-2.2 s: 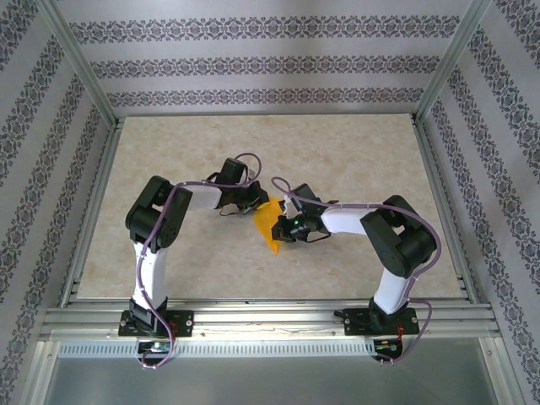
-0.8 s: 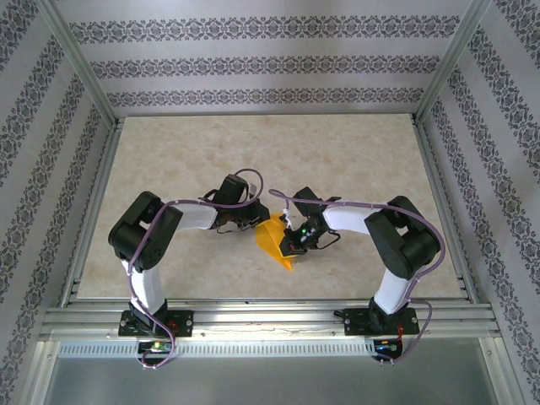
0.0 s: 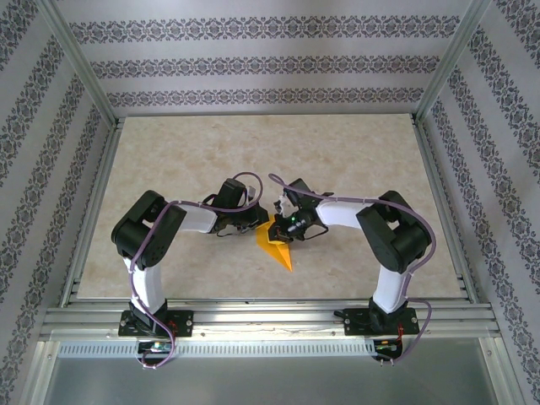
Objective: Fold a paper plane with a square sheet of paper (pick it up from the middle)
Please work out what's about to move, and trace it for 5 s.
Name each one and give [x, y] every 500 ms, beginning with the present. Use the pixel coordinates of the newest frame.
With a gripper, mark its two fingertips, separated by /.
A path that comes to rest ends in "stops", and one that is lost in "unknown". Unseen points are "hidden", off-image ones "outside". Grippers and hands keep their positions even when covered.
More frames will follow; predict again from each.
robot's left gripper: [268, 221]/[269, 220] [268, 221]/[268, 221] [268, 221]/[268, 221] [268, 221]/[268, 221] [268, 221]/[268, 221] [268, 221]/[268, 221] [266, 221]/[269, 220] [272, 228]/[273, 228] [264, 221]/[265, 220] [258, 205]/[260, 204] [272, 226]/[274, 225]
robot's right gripper: [269, 241]/[269, 241] [277, 255]/[277, 256] [284, 268]/[285, 268] [287, 267]/[288, 267] [287, 272]/[288, 273] [281, 254]/[281, 254] [284, 259]/[284, 259] stops

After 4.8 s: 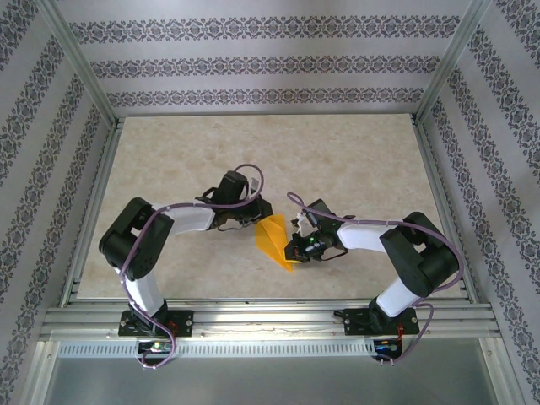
orange folded paper: [273, 237] [274, 240] [274, 240] [274, 240] [274, 240] [274, 239] [274, 239] [273, 239] [273, 239] [273, 239] [281, 230]
robot's left gripper: [271, 214]/[273, 213] [271, 228]/[273, 227] stops
robot's right gripper: [285, 259]/[285, 259] [280, 252]/[281, 252] [279, 256]/[280, 256] [289, 277]/[291, 278] [289, 269]/[295, 271] [290, 273]/[295, 276] [291, 273]/[295, 276] [289, 271]/[295, 273] [290, 271]/[293, 273] [284, 266]/[289, 268] [284, 257]/[285, 258]

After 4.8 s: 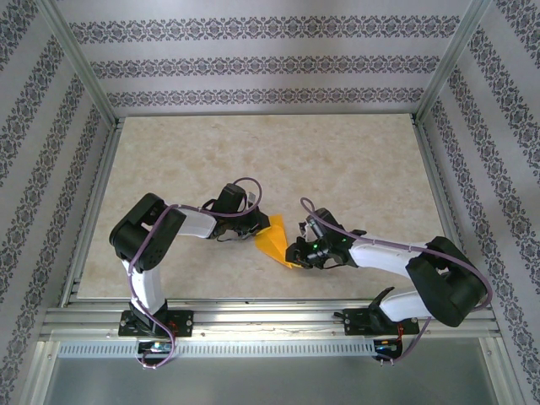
orange folded paper: [273, 239] [294, 218] [316, 197] [312, 202] [284, 224] [266, 233] stops
robot's left gripper: [269, 227]/[270, 226] [265, 213]/[270, 210] [216, 180]/[242, 177] [191, 196]/[220, 195] [175, 195]/[205, 190] [205, 198]/[226, 195] [226, 214]/[238, 210] [250, 225]/[255, 222] [261, 222]/[261, 222] [257, 227]/[257, 226] [257, 226]/[258, 226]
robot's right gripper: [285, 260]/[288, 261] [288, 253]/[288, 253] [322, 221]/[322, 221] [327, 224]/[327, 224] [289, 254]/[292, 251] [278, 240]/[281, 240] [272, 245]/[272, 245] [269, 248]/[269, 248] [268, 246]/[268, 246] [268, 243]/[271, 245] [291, 229]/[296, 232]

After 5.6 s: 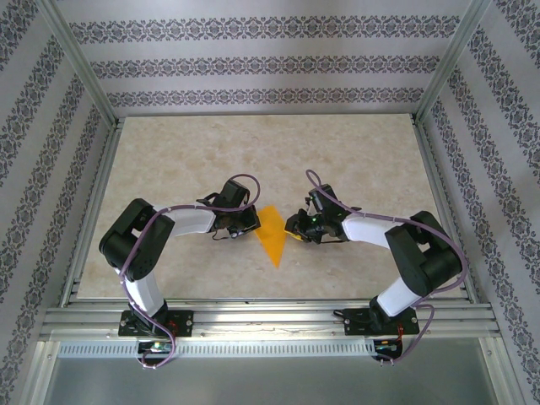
robot's left gripper: [257, 227]/[258, 226] [257, 226]/[258, 226] [257, 226]/[258, 226] [257, 226]/[258, 226] [258, 226]/[258, 226] [258, 227]/[259, 227] [258, 227]/[259, 227] [258, 225]/[260, 223] [263, 221]/[266, 220] [270, 222]/[271, 222] [269, 226]/[269, 226]
robot's right gripper: [286, 230]/[290, 233] [283, 233]/[288, 236] [281, 232]/[286, 236] [282, 233]/[287, 237] [279, 232]/[283, 236] [275, 221]/[280, 224] [271, 217]/[274, 218] [275, 219]/[275, 219] [285, 219]/[285, 219] [285, 222]/[287, 224] [282, 221]/[285, 224]

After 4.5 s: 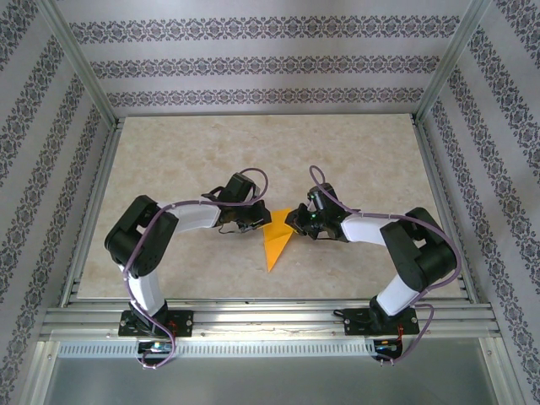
orange folded paper: [277, 234] [276, 235] [276, 234] [276, 234] [279, 232] [283, 228] [287, 225] stops
robot's left gripper: [270, 222]/[271, 222] [269, 226]/[269, 226] [269, 227]/[269, 227] [268, 227]/[270, 226] [266, 223]/[272, 221] [279, 237]/[291, 246] [276, 240]/[286, 251] [274, 239]/[281, 246] stops
robot's right gripper: [285, 223]/[287, 224] [282, 221]/[285, 224] [281, 222]/[282, 223] [282, 223]/[282, 223] [294, 219]/[294, 219] [298, 217]/[298, 218] stops

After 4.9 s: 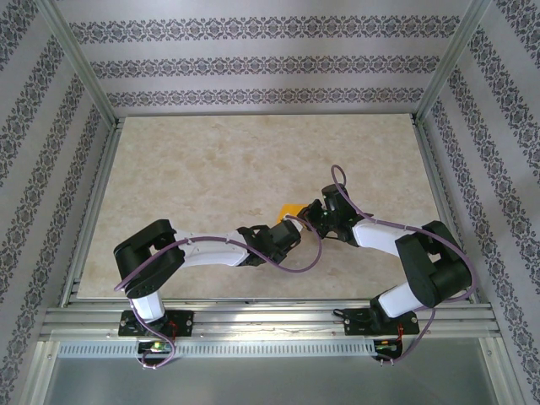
robot's left gripper: [276, 240]/[280, 243] [278, 241]/[278, 242] [279, 241]/[279, 242] [277, 238]/[278, 239] [286, 238]/[286, 238] [286, 239]/[287, 239] [290, 238]/[290, 238] [292, 237]/[292, 237] [292, 234]/[292, 234] stops
robot's right gripper: [298, 217]/[298, 217] [298, 217]/[299, 219] [313, 207]/[319, 214] [319, 211]/[325, 219] [306, 218]/[313, 225] [296, 220]/[300, 224] [296, 221]/[298, 223] [293, 220]/[294, 220] stops

